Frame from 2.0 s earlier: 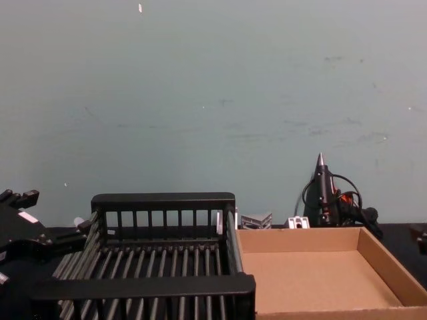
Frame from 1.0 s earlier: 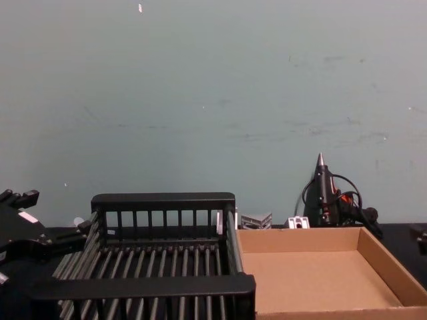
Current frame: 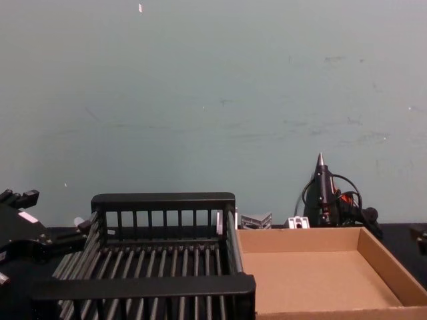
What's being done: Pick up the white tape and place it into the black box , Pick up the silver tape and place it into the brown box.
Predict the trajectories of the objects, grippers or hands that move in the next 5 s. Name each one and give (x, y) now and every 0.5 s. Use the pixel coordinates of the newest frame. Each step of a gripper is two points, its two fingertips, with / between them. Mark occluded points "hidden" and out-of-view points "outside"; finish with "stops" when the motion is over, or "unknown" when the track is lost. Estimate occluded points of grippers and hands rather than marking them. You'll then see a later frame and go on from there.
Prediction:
right gripper: (414, 233)/(426, 212) (414, 218)/(426, 198) (417, 229)/(426, 208) (424, 265)/(426, 239) outside outside outside outside outside outside outside

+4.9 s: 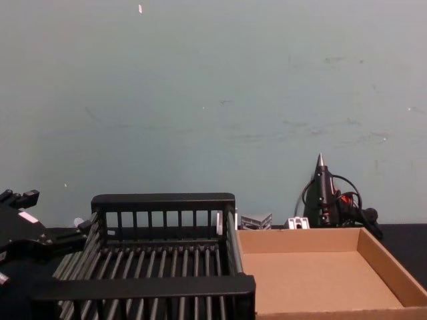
white tape roll: hidden hidden hidden hidden (410, 283) (352, 223) (282, 201) (239, 201) (215, 214) (190, 227) (187, 257)
right gripper: outside outside outside outside (426, 260)/(426, 253) (369, 201)/(378, 195) (299, 182)/(307, 176) (256, 182)/(264, 176) (231, 195)/(239, 189) (207, 208)/(214, 202) (192, 215)/(207, 205)

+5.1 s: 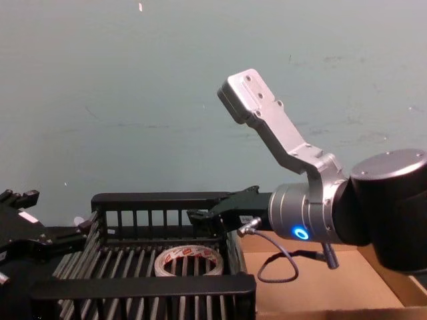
right gripper: (190, 215)/(208, 204) (181, 221)/(219, 198) (189, 207)/(232, 183) (236, 186)/(281, 165) (288, 213)/(336, 188) (319, 269)/(368, 237) outside outside outside outside outside

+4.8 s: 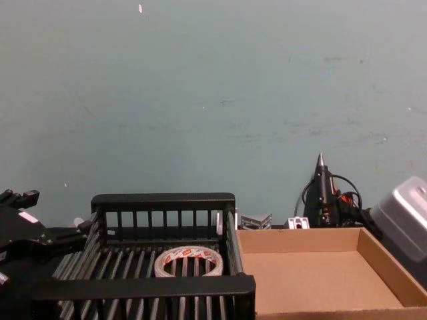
silver tape roll: hidden hidden hidden hidden hidden (316, 307) (315, 276) (314, 245) (313, 256) (313, 267) (314, 270)
right gripper: outside outside outside outside outside (321, 302)/(334, 292) (320, 268)/(331, 260) (319, 234)/(328, 228) (319, 244)/(328, 238) (315, 250)/(331, 243) (307, 252)/(338, 240)

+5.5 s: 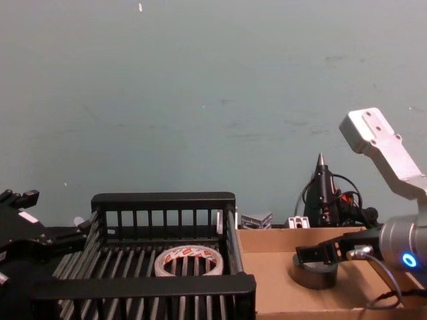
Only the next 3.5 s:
right gripper: (300, 253)/(347, 238) (305, 215)/(355, 200) (326, 203)/(380, 183) (341, 215)/(397, 192) (346, 224)/(402, 201) (351, 233)/(406, 211) stops

